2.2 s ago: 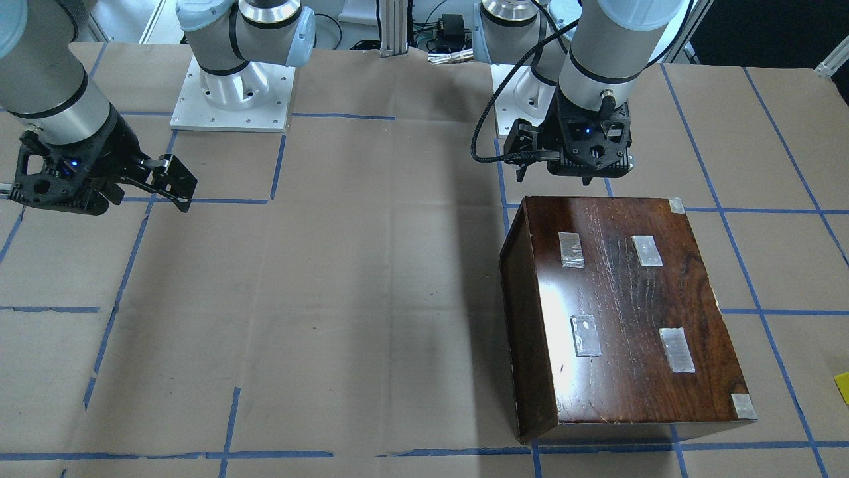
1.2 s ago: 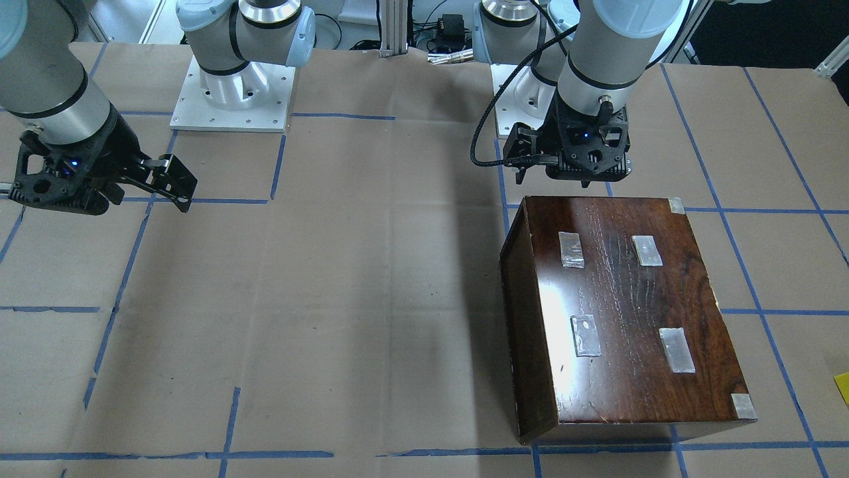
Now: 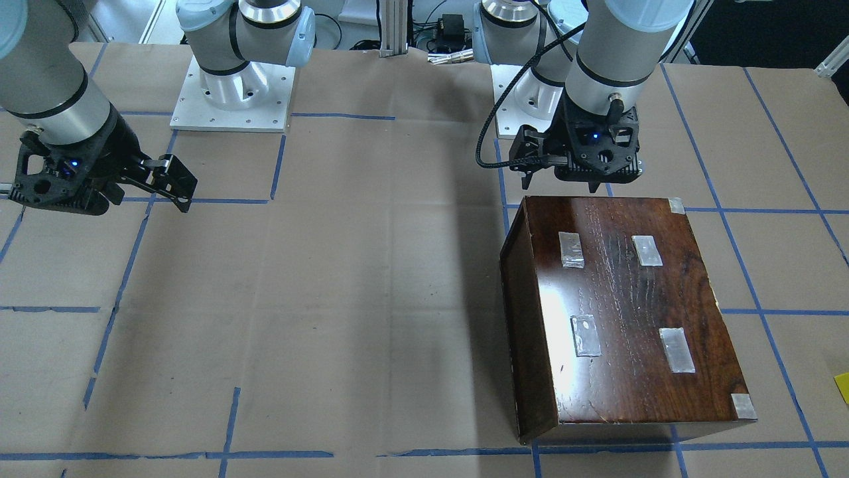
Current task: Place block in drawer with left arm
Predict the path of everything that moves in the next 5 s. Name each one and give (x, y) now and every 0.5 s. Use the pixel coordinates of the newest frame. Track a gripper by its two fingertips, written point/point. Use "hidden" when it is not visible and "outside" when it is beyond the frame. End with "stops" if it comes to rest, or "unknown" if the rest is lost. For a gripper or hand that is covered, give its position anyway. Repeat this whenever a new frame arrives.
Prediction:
robot's left gripper: (596, 190)/(535, 188) (671, 201)/(609, 199) (744, 217)/(688, 213) (780, 260)/(734, 256) (770, 295)/(730, 290) (752, 306)/(716, 300) (741, 308)/(707, 302) (735, 310)/(702, 304) stops

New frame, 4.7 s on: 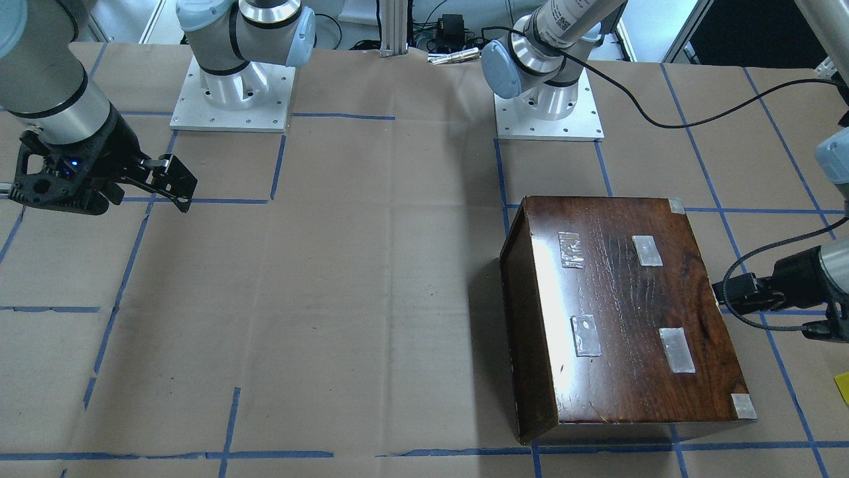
light wooden drawer: hidden (655, 315) (675, 315) (696, 315) (714, 315) (729, 317) (736, 318) stops
robot's left gripper: (730, 310)/(697, 305) (733, 308)/(699, 303) (755, 298)/(719, 295) (776, 289)/(741, 286) (798, 283)/(762, 281) (810, 285)/(774, 282) (823, 284)/(785, 281) outside/(838, 301) outside outside outside/(839, 390)

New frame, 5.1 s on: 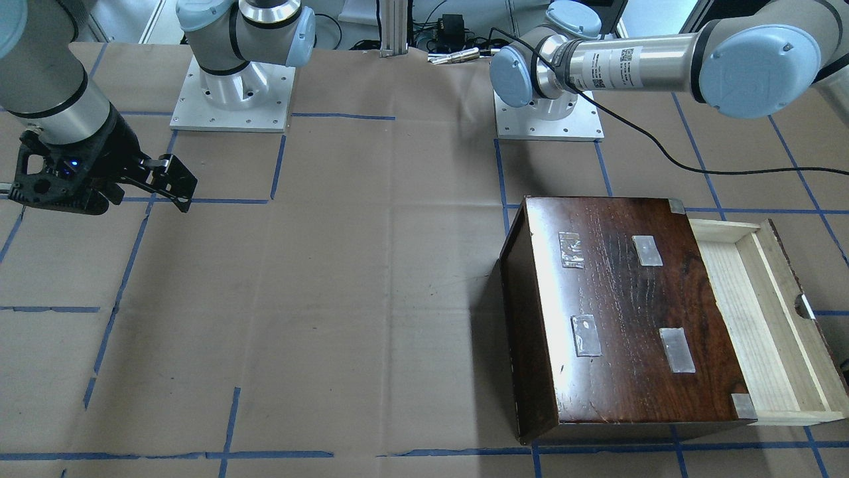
robot's left gripper: outside/(835, 389) outside/(844, 385) outside (820, 276)/(790, 274) (758, 301)/(729, 299) (740, 305)/(713, 303) (751, 305)/(713, 302) (782, 294)/(734, 291) (771, 261)/(711, 260) (657, 221)/(597, 219) (599, 207)/(539, 205)

